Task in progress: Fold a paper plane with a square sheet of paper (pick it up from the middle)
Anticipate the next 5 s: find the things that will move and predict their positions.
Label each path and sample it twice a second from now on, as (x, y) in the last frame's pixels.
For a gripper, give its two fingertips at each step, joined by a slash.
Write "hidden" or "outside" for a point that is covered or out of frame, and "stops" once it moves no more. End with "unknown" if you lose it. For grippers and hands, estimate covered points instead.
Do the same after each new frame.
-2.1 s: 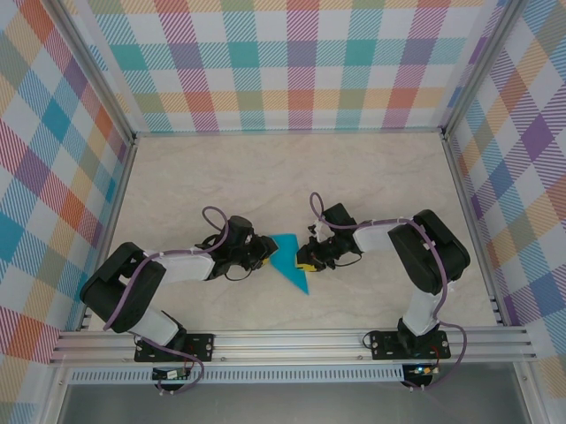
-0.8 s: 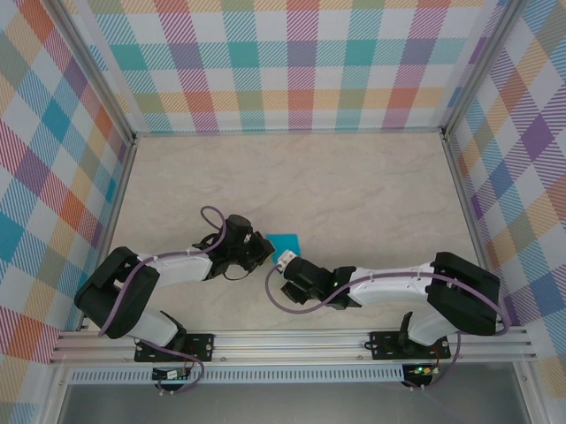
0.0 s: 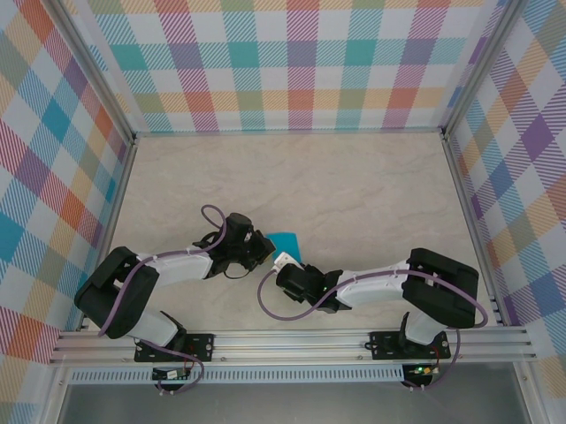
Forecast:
robot's left gripper: (273, 250)/(274, 249) (269, 253)/(274, 248) (261, 258)/(271, 247) (260, 256)/(262, 255) (258, 257)/(264, 252) (241, 253)/(253, 241) (239, 256)/(250, 244) (238, 260)/(250, 249) (244, 259)/(254, 249) (255, 256)/(265, 247) (275, 253)/(285, 246)

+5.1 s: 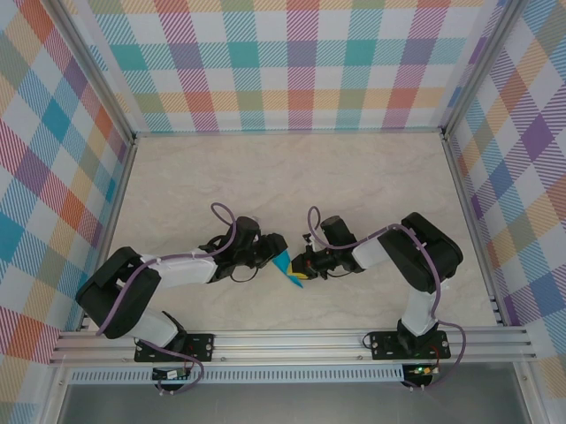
robot's right gripper: (288, 273)/(288, 273) (288, 273)/(288, 273) (288, 272)/(289, 273) (288, 272)/(290, 273) (293, 271)/(297, 273) (292, 279)/(294, 280) (292, 277)/(298, 279) (289, 283)/(292, 284) (296, 286)/(297, 286) stops

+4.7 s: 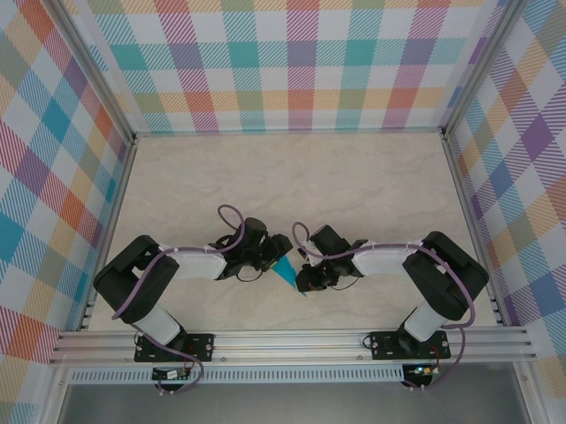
robot's right gripper: (297, 289)/(299, 289) (295, 286)/(300, 286) (298, 289)/(300, 289) (297, 290)/(301, 290) (300, 291)/(303, 291) (302, 292)/(305, 292) (305, 294)/(306, 294) (309, 290)/(313, 290) (289, 277)/(290, 278) (292, 284)/(293, 285) (300, 291)/(302, 291)

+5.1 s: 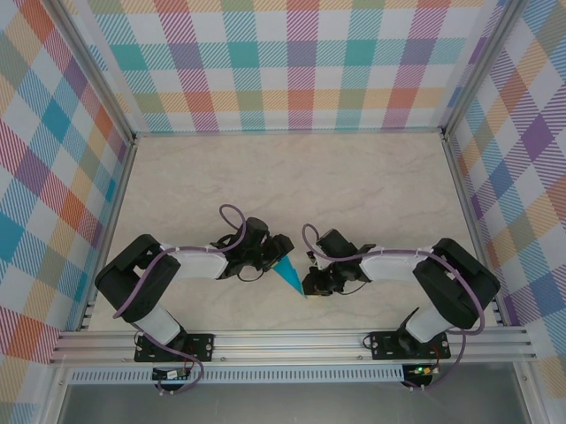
robot's left gripper: (280, 258)/(292, 248) (280, 258)/(292, 248) (280, 258)/(292, 248) (277, 244)/(290, 236) (273, 254)/(284, 247) (272, 256)/(284, 249) (263, 249)/(274, 242) (245, 242)/(257, 235) (258, 245)/(268, 238) (272, 257)/(282, 251) (269, 258)/(279, 252)
robot's right gripper: (303, 293)/(305, 294) (293, 282)/(296, 282) (290, 281)/(292, 281) (291, 281)/(291, 281) (290, 282)/(290, 282) (290, 282)/(290, 282) (290, 282)/(290, 282) (289, 282)/(289, 282) stops

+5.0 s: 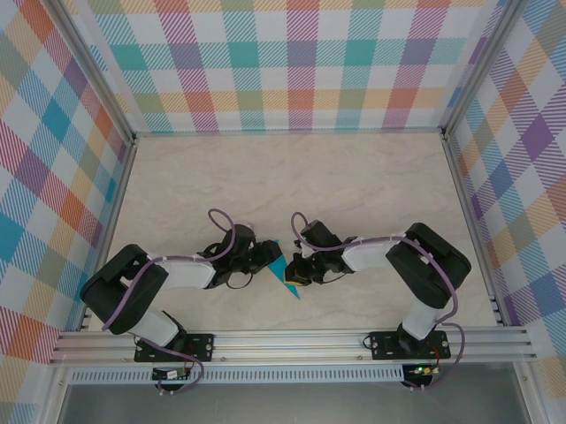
robot's left gripper: (269, 258)/(279, 252) (269, 259)/(279, 252) (269, 259)/(279, 252) (261, 254)/(278, 245) (249, 265)/(273, 255) (253, 268)/(271, 259) (245, 274)/(258, 266) stops
robot's right gripper: (285, 280)/(286, 280) (279, 280)/(281, 281) (296, 298)/(298, 298) (312, 285)/(321, 286) (314, 270)/(325, 273) (305, 267)/(316, 271) (290, 265)/(303, 268) (275, 266)/(289, 269) (279, 264)/(295, 266) (274, 270)/(289, 272) (274, 271)/(289, 271)

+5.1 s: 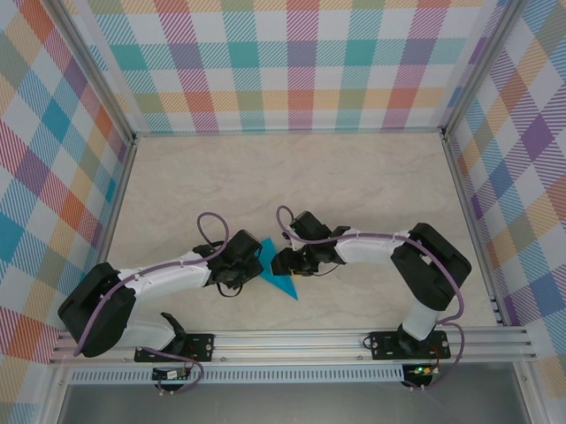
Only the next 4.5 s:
blue folded paper: (275, 268) (272, 271) (271, 271) (272, 267) (291, 228) (306, 225) stops
robot's left gripper: (244, 276)/(256, 269) (244, 277)/(256, 269) (243, 275)/(255, 267) (241, 274)/(253, 265) (227, 270)/(239, 261) (223, 273)/(234, 263) (222, 274)/(233, 264) (213, 269)/(230, 258) (166, 244)/(192, 231) (163, 232)/(193, 224)
robot's right gripper: (273, 273)/(287, 273) (272, 275)/(280, 274) (273, 280)/(283, 277) (276, 278)/(280, 277) (295, 238)/(296, 238) (305, 238)/(311, 238) (302, 239)/(313, 238) (302, 215)/(325, 214) (385, 212)/(413, 217) (373, 205)/(399, 205)

